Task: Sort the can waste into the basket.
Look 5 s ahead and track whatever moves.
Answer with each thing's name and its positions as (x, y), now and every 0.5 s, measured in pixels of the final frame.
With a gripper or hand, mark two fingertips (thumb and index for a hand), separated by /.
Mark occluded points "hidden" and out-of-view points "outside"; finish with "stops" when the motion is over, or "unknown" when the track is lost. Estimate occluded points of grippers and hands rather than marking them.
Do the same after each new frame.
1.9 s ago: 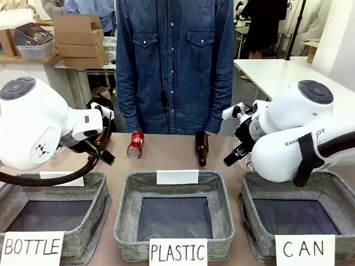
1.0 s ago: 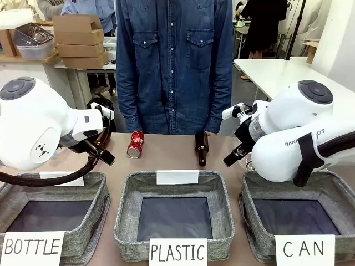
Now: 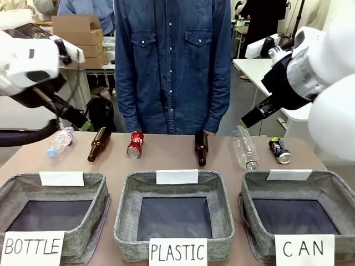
brown glass bottle: (100, 144) (100, 144) (100, 144) (100, 144) (100, 144) (100, 144) (106, 139) (103, 139) (97, 140) (90, 141) (57, 202)
hand on the left: outside outside outside outside (147, 127)/(144, 133) (118, 136)/(105, 140) (117, 135)/(101, 141) (112, 133)/(96, 143) (104, 131)/(87, 145) (96, 129)/(79, 148) (71, 186)/(54, 208)
robot's left gripper: (86, 128)/(64, 112) (92, 136)/(74, 125) (33, 103)/(43, 115) (36, 90)/(47, 115) (20, 87)/(35, 114) (63, 88)/(66, 112) (30, 75)/(38, 102) outside/(15, 109) (49, 79)/(56, 106) outside outside
robot's right gripper: (268, 108)/(244, 123) (264, 117)/(243, 128) (309, 103)/(308, 83) (313, 99)/(319, 66) (329, 97)/(337, 62) stops

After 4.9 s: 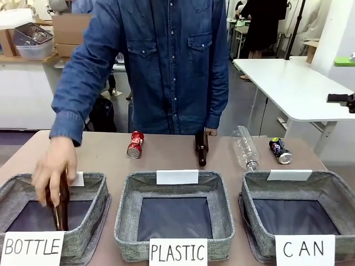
brown glass bottle: (58, 199) (57, 213) (52, 214) (49, 214) stops
crushed red can: (136, 145) (136, 145) (136, 145) (136, 145) (136, 145) (136, 145) (136, 145) (136, 145) (132, 145) (123, 133) (79, 112)
brown glass bottle: (202, 148) (202, 148) (202, 148) (202, 148) (202, 148) (202, 148) (202, 148) (202, 148) (198, 140) (182, 75) (176, 56)
hand on the left: (71, 183)/(55, 206) (69, 199)/(47, 217) (104, 162)/(92, 173) (130, 132)/(126, 138) outside outside outside outside outside outside outside
hand on the right: (206, 134)/(210, 137) (205, 133)/(209, 136) (199, 134)/(203, 138) (194, 135)/(198, 140) (195, 136)/(199, 140) outside (195, 130)/(199, 132) (196, 135)/(204, 142) (191, 131)/(205, 141) (189, 70)/(187, 80) (186, 54)/(180, 63)
robot's left gripper: outside outside outside (38, 75)/(42, 103) (132, 121)/(116, 134) (149, 137)/(129, 143) (145, 136)/(126, 140) (142, 144)/(131, 145) (140, 146)/(130, 146) (132, 142)/(130, 143) (92, 119)/(92, 119)

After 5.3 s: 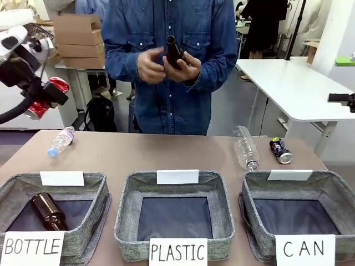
crushed red can: (47, 99) (60, 103) (21, 80) hidden hidden hidden (53, 90) (186, 164) (219, 176) (259, 185) (294, 190)
brown glass bottle: (175, 54) (169, 47) (120, 99) (66, 208) (71, 209) (67, 208) stops
hand on the left: (164, 49)/(164, 69) (176, 40)/(170, 55) (133, 97)/(115, 105) (76, 195)/(53, 209) (95, 180)/(79, 195) (135, 112)/(131, 115) outside outside outside outside (105, 125)/(95, 127)
hand on the right: (185, 53)/(178, 61) (187, 64)/(165, 83) (198, 132)/(202, 135) (208, 133)/(211, 135) (209, 134)/(212, 136) (212, 136)/(215, 140) (205, 136)/(209, 141) outside outside outside outside
robot's left gripper: (65, 113)/(65, 113) (74, 115)/(74, 115) (10, 92)/(10, 92) outside outside outside (82, 110)/(82, 110) (199, 175)/(199, 175) (211, 184)/(211, 184) (275, 207)/(275, 207) (299, 218)/(299, 218)
robot's right gripper: (327, 97)/(335, 62) (327, 97)/(335, 62) (327, 97)/(335, 62) (327, 97)/(335, 62) (327, 97)/(335, 62) (327, 97)/(335, 62) outside outside outside stops

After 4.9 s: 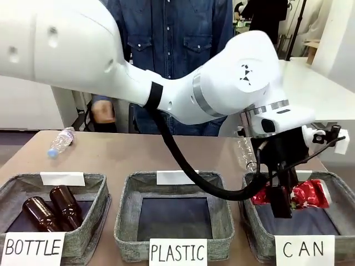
small plastic bottle with blue cap: (61, 142) (62, 142) hidden hidden (175, 52) hidden (176, 56) (172, 126) (160, 214) (157, 216) (161, 215)
crushed red can: (290, 194) (309, 174) (311, 175) (299, 199) (290, 219) stops
hand on the left: (113, 121)/(105, 124) (74, 142)/(54, 140) (142, 89)/(144, 95) (159, 64)/(171, 70) (162, 53)/(178, 59) outside (163, 57)/(179, 64) (169, 112)/(163, 132) (170, 204)/(161, 212) (172, 155)/(163, 160) (146, 136)/(140, 141)
robot's left gripper: (297, 221)/(297, 221) (320, 196)/(320, 196) (320, 199)/(316, 179) (320, 200)/(315, 174) (321, 199)/(315, 171) (263, 203)/(260, 176) (124, 135)/(128, 123) (33, 117)/(38, 122) (53, 98)/(68, 116) (44, 74)/(61, 105) (40, 73)/(59, 103)
robot's right gripper: outside outside outside outside outside outside outside outside outside (300, 96)/(304, 69) (296, 97)/(301, 69)

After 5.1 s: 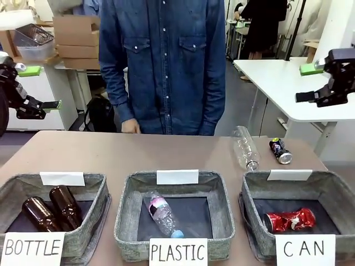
small plastic bottle with blue cap: (163, 215) (163, 215) (163, 215) (163, 215) (163, 215) (163, 215) (163, 215) (163, 215) (163, 215) (156, 214) (144, 212)
large clear plastic bottle: (245, 148) (245, 148) (245, 148) (245, 149) (246, 149) (239, 140) (207, 91) (194, 64) (187, 109) (179, 190) (179, 213)
hand on the right: outside (198, 136)/(202, 141) (197, 136)/(201, 141) (211, 141)/(222, 145) (224, 146)/(242, 150) (232, 139)/(248, 144) (216, 86)/(199, 99) (210, 61)/(176, 73) (196, 100)/(184, 117) (171, 177)/(190, 198) (159, 210)/(172, 228)
robot's right gripper: (296, 97)/(301, 70) (297, 97)/(302, 70) (311, 124)/(293, 117) (321, 126)/(299, 124) (318, 124)/(298, 118) outside (330, 128)/(314, 120) outside/(339, 113) (313, 133)/(292, 131) (296, 150)/(277, 149) (288, 150)/(268, 148)

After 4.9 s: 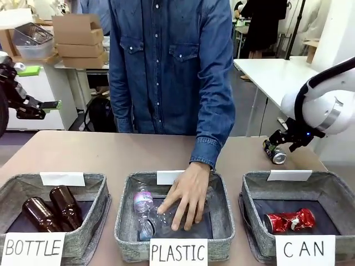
crushed red can: (290, 221) (290, 221) (290, 221) (290, 221) (290, 221) (290, 221) (290, 221) (290, 221) (287, 218) (281, 215) (279, 216)
crushed black can: (275, 151) (275, 151) (276, 151) (275, 151) (275, 151) (283, 147) (316, 150) (329, 174) (326, 190) (321, 221) (314, 217)
hand on the right: (159, 212)/(174, 229) (159, 203)/(163, 223) (167, 142)/(168, 159) (192, 127)/(196, 133) (199, 135)/(204, 140) (201, 135)/(205, 140) (194, 136)/(198, 141) (200, 137)/(203, 141) (204, 137)/(208, 142) outside outside
robot's right gripper: (290, 151)/(271, 149) (282, 153)/(264, 150) (280, 155)/(265, 153) (276, 155)/(267, 153) (275, 155)/(268, 154) (278, 150)/(270, 149) (321, 157)/(319, 158) (331, 178)/(337, 185) (325, 163)/(337, 178) (324, 163)/(336, 178) (309, 148)/(315, 150)

